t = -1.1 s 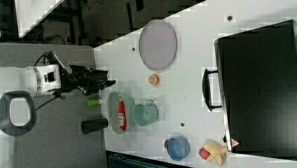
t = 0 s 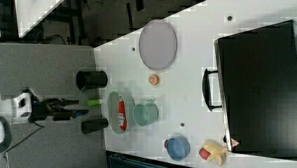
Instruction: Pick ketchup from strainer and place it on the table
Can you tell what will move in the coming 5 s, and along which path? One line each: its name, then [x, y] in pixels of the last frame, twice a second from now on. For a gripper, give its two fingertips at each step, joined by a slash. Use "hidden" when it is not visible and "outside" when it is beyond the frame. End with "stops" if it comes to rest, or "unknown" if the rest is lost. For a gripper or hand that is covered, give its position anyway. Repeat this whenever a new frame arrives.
red ketchup bottle: [122, 114] [122, 114] [122, 114] [122, 114] [122, 114] [120, 113] [118, 112] [117, 110] [114, 97] [112, 84] [117, 75]
black robot gripper: [89, 111]/[79, 102] [89, 117]/[82, 112] [91, 123]/[86, 122] [110, 123]/[105, 122] [126, 122]/[121, 122] [124, 122]/[119, 122] [123, 122]/[117, 121] [121, 120]/[116, 119] [119, 108]/[114, 107] [117, 96]/[112, 96] [122, 89]/[116, 88]

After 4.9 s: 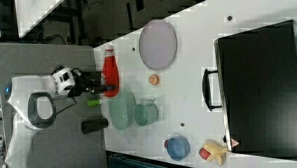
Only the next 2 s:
red ketchup bottle: [110, 74] [138, 78] [160, 83] [174, 88] [181, 91]
black robot gripper: [116, 87]/[110, 87] [142, 94]/[136, 93] [162, 99]/[156, 97] [174, 102]/[168, 100] [181, 104]/[174, 102]

